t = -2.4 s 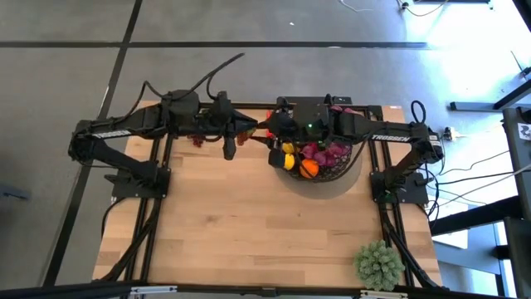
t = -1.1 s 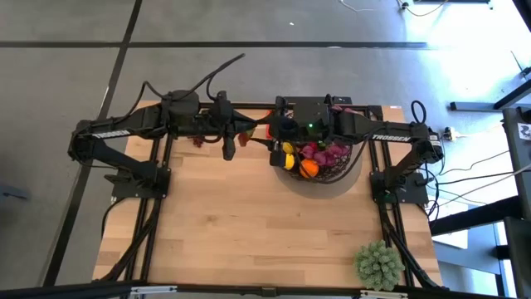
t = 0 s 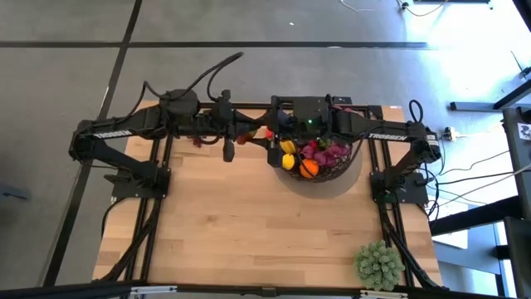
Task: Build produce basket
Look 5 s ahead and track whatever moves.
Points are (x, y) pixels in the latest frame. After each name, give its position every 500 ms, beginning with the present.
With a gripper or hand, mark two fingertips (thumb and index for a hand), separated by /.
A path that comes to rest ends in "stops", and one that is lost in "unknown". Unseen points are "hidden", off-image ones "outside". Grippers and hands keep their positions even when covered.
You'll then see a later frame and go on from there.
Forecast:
bunch of red carrots with green tops: (246, 135) (246, 134) (246, 134) (258, 130) (302, 130) hidden hidden hidden hidden (318, 171) (318, 173)
robot's left gripper: (260, 124)/(260, 124) (260, 124)/(260, 124) (259, 117)/(260, 124) (243, 108)/(244, 117) (237, 115)/(238, 123) (237, 115)/(239, 123) (238, 116)/(240, 124) (238, 116)/(240, 124) (238, 116)/(240, 124) (238, 117)/(240, 124) (238, 110)/(241, 117)
robot's right gripper: (245, 140)/(246, 126) (245, 136)/(246, 129) (245, 136)/(246, 129) (252, 135)/(253, 128) (294, 129)/(296, 123) (323, 144)/(326, 139) (314, 165)/(317, 161) (313, 168)/(315, 163) (312, 167)/(316, 158) (309, 166)/(312, 156) (303, 145)/(308, 134)

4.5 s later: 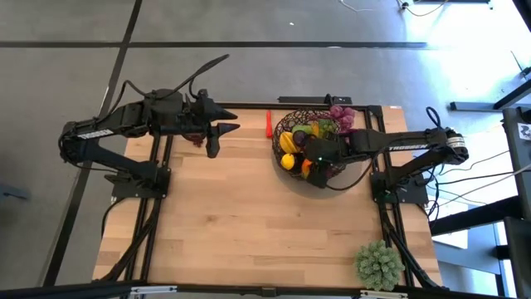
human hand: outside outside outside outside (251, 292)/(241, 284) (245, 291)/(235, 279) (233, 272)/(227, 259) (234, 258)/(223, 251) (235, 258)/(224, 252) (243, 253)/(233, 245) (245, 251)/(236, 242)
robot's left gripper: (238, 117)/(240, 124) (238, 110)/(241, 117) (250, 110)/(255, 111) (258, 113)/(262, 114) (264, 113)/(268, 114) (270, 112)/(273, 113) (264, 105)/(264, 109) (267, 114)/(263, 119) (263, 116)/(260, 122) (270, 118)/(266, 122) (271, 119)/(267, 123)
robot's right gripper: (309, 166)/(312, 156) (303, 145)/(308, 134) (303, 131)/(307, 118) (304, 128)/(308, 114) (299, 123)/(303, 110) (301, 113)/(307, 100) (301, 110)/(307, 98) (301, 110)/(307, 98) (301, 100)/(308, 90) (294, 93)/(300, 84) (293, 94)/(299, 85)

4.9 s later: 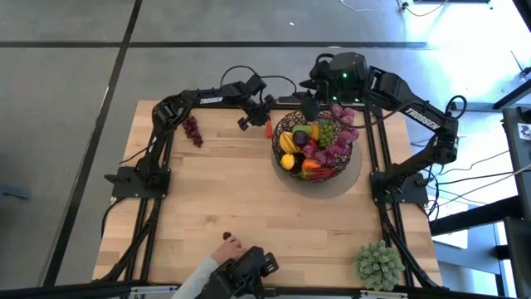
human hand: (247, 250)/(239, 240) (238, 254)/(224, 248) outside outside outside outside outside outside outside outside outside
robot's left gripper: (271, 120)/(267, 124) (267, 116)/(264, 121) (257, 115)/(255, 121) (245, 112)/(244, 118) stops
robot's right gripper: (293, 94)/(299, 85) (293, 92)/(300, 84) (283, 100)/(288, 91) (260, 110)/(265, 102) (261, 111)/(268, 106) (266, 120)/(273, 116) (269, 123)/(277, 120) (265, 120)/(272, 118) (263, 127)/(270, 127) (264, 126)/(267, 126) (267, 119)/(267, 119)

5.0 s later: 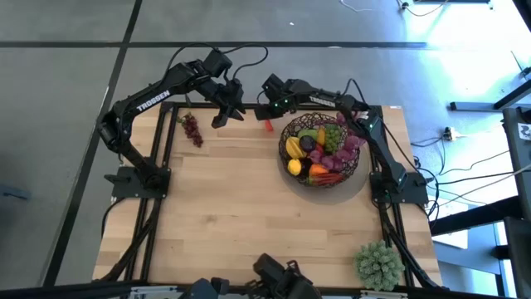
orange carrot: (266, 119) (278, 117) (290, 115) (292, 115) (292, 109) (316, 124) (314, 126) stops
robot's left gripper: (246, 113)/(244, 119) (246, 113)/(244, 119) (246, 113)/(244, 119) (246, 113)/(244, 119) (246, 113)/(244, 119) (246, 113)/(244, 119) (246, 113)/(244, 119) (246, 113)/(244, 119) (246, 113)/(244, 119) (224, 112)/(226, 116) (199, 121)/(204, 124)
robot's right gripper: (267, 119)/(267, 119) (273, 107)/(273, 107) (289, 114)/(289, 114) (293, 115)/(293, 115) (297, 111)/(297, 111) (318, 124)/(318, 124) (316, 124)/(316, 124) (313, 123)/(313, 122) (315, 124)/(315, 120) (307, 118)/(307, 113) (296, 115)/(296, 110)

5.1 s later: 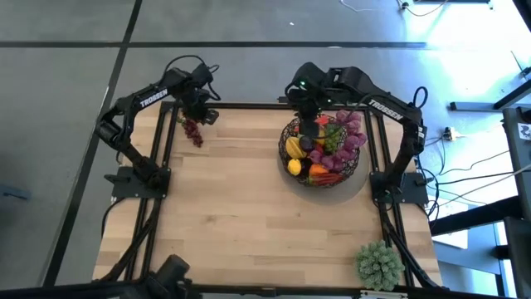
robot's left gripper: (199, 122)/(204, 124) (186, 107)/(192, 108) (186, 111)/(192, 113) (184, 112)/(189, 115) (182, 116)/(187, 119) (185, 111)/(189, 115) (183, 116)/(187, 120) (180, 118)/(183, 120) (180, 120)/(180, 120) (188, 119)/(188, 119) (201, 121)/(201, 121)
robot's right gripper: (295, 116)/(295, 111) (291, 122)/(290, 117) (292, 123)/(291, 118) (292, 123)/(291, 118) (290, 128)/(289, 123) (290, 128)/(289, 123) (290, 128)/(289, 123) (290, 128)/(289, 123) (290, 130)/(288, 126) (295, 123)/(294, 118) (305, 116)/(304, 111)

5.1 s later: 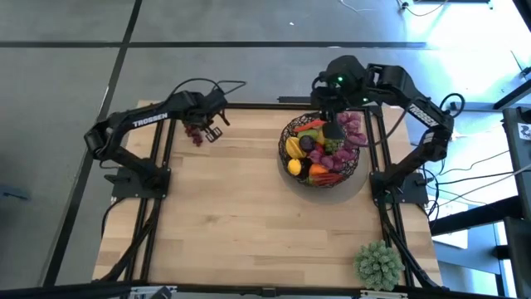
robot's left gripper: (203, 122)/(203, 122) (207, 108)/(207, 108) (200, 102)/(203, 105) (195, 106)/(199, 109) (191, 109)/(194, 113) (190, 110)/(193, 113) (189, 109)/(192, 112) (190, 111)/(193, 114) (189, 109)/(192, 112) (189, 112)/(190, 113) (196, 110)/(196, 110)

